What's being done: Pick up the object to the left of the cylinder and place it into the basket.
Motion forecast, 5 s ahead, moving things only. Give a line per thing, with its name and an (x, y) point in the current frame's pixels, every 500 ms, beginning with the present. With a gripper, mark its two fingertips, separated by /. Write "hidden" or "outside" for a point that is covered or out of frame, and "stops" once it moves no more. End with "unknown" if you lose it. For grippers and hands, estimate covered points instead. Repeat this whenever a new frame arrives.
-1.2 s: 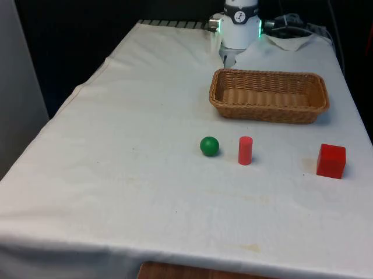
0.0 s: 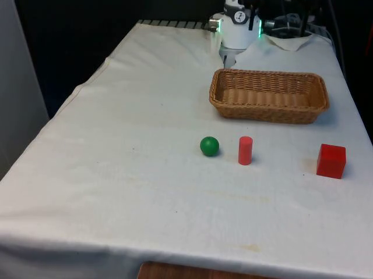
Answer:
black robot gripper: (250, 30)/(301, 36) (265, 55)/(315, 62) (280, 79)/(329, 88) (290, 100)/(340, 110) (303, 116)/(353, 125) (316, 132)/(366, 139) (316, 149)/(365, 155) (312, 156)/(360, 163) (314, 158)/(355, 164) (319, 162)/(349, 166) (320, 155)/(349, 159)

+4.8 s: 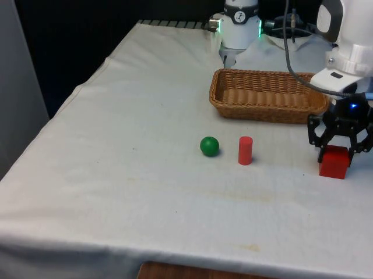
red cube: (334, 162) (335, 145) (337, 128) (338, 112) (333, 95) (319, 84) (303, 78) (285, 82) (276, 86) (274, 91) (271, 96)
black robot gripper: (319, 162)/(349, 166) (321, 145)/(350, 149) (322, 129)/(352, 132) (323, 112)/(353, 115) (317, 95)/(347, 98) (304, 85)/(333, 87) (290, 78)/(316, 79) (273, 82)/(297, 84) (263, 85)/(289, 87) (257, 87)/(289, 89) (251, 89)/(288, 92)

